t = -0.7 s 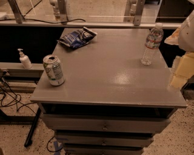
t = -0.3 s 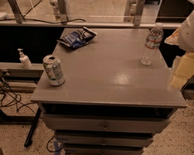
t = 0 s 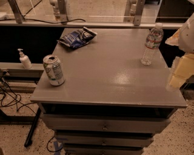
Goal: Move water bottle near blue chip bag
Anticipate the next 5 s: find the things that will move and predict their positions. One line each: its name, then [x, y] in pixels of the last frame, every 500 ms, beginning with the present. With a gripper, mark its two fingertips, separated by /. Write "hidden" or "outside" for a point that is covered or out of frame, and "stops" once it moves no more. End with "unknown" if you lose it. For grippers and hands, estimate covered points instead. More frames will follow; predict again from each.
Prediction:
clear plastic water bottle: [152, 45] [152, 45] [152, 45] [152, 45] [152, 45] [152, 45] [152, 45] [151, 45] [147, 45] [145, 38] [141, 31]
robot gripper with yellow fingers: [170, 89]/[166, 42] [171, 86]/[173, 46] [169, 79]/[178, 45] [164, 67]/[179, 35] [159, 59]/[176, 32] [153, 53]/[171, 32] [147, 48]/[166, 31] [141, 44]/[154, 33] [139, 41]/[145, 35] [137, 34]/[142, 29] [134, 28]/[139, 23]

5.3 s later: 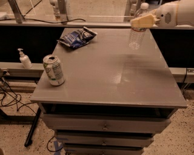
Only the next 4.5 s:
clear plastic water bottle: [139, 27] [121, 28] [107, 25] [100, 27] [96, 29] [95, 31] [94, 31] [92, 31] stops
robot gripper with yellow fingers: [131, 23]/[136, 18] [114, 24]/[118, 19] [100, 22]/[104, 17] [93, 24]/[97, 19] [89, 25]/[93, 21] [88, 27]/[92, 22] [87, 29]/[92, 21] [86, 30]/[91, 21] [86, 33]/[92, 19] [86, 33]/[92, 19]

